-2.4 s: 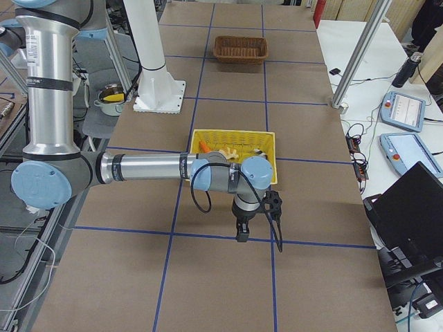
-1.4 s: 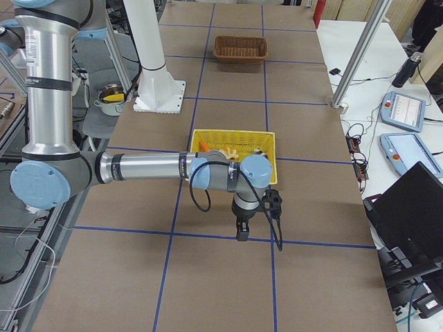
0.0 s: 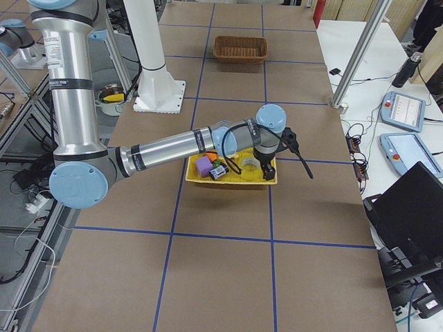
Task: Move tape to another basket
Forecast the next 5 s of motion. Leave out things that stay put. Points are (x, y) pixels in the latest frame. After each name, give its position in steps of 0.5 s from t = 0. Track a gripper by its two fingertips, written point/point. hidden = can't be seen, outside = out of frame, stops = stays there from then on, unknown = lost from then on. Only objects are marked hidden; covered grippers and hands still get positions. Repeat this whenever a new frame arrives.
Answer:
yellow tape roll: (250, 169) (250, 169) (250, 169) (250, 170) (249, 171) (249, 169) (257, 148) (264, 126) (264, 96) (260, 66) (244, 48)
right gripper: (269, 180)/(267, 174) (267, 179)/(264, 173) (265, 178)/(262, 172) (263, 178)/(260, 172) (260, 178)/(258, 173) (258, 176)/(256, 172) (264, 157)/(263, 154) (271, 138)/(269, 135) (268, 104)/(266, 102) (262, 69)/(259, 67) (242, 52)/(241, 50)

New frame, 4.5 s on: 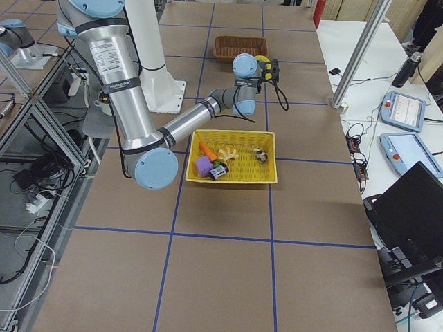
yellow tape roll: (262, 67) (245, 50) (238, 44) (231, 40) (225, 36) (224, 37) (224, 37) (225, 37) (226, 37) (227, 37) (232, 36)
right gripper: (263, 70)/(260, 68) (243, 54)/(242, 52) (235, 48)/(235, 46) (230, 45)/(229, 42) (224, 42)/(224, 39) (223, 42)/(223, 39) (223, 42)/(223, 39) (223, 42)/(223, 39) (224, 43)/(224, 38) (225, 43)/(225, 38) (231, 50)/(231, 44)
left gripper: outside (262, 13)/(257, 8) (255, 17)/(249, 13) (245, 21)/(240, 18) (236, 25)/(231, 23) (231, 30)/(226, 27) (230, 30)/(225, 28) (230, 30)/(225, 28) (230, 30)/(226, 29) (231, 30)/(229, 28) (236, 28)/(234, 26)

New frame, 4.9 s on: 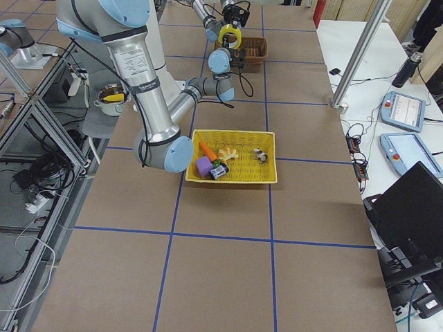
yellow tape roll: (230, 37) (240, 31) (250, 26) (258, 22) (254, 29) (250, 35) (247, 41) (245, 45) (243, 48) stops
right gripper: (226, 44)/(226, 39) (248, 70)/(247, 65) (270, 97)/(268, 92) (288, 121)/(285, 117) (284, 135)/(277, 126) (279, 148)/(269, 135) (275, 163)/(263, 148) (270, 181)/(261, 168) (266, 199)/(260, 189) (262, 216)/(258, 208) (258, 229)/(254, 223)
left gripper: (235, 28)/(233, 27) (243, 26)/(241, 24) (251, 24)/(250, 21) (258, 22)/(258, 20) (254, 30)/(253, 27) (249, 37)/(249, 34) (246, 41)/(246, 37) (247, 31)/(247, 27) (248, 21)/(248, 17) (249, 15)/(248, 11) outside

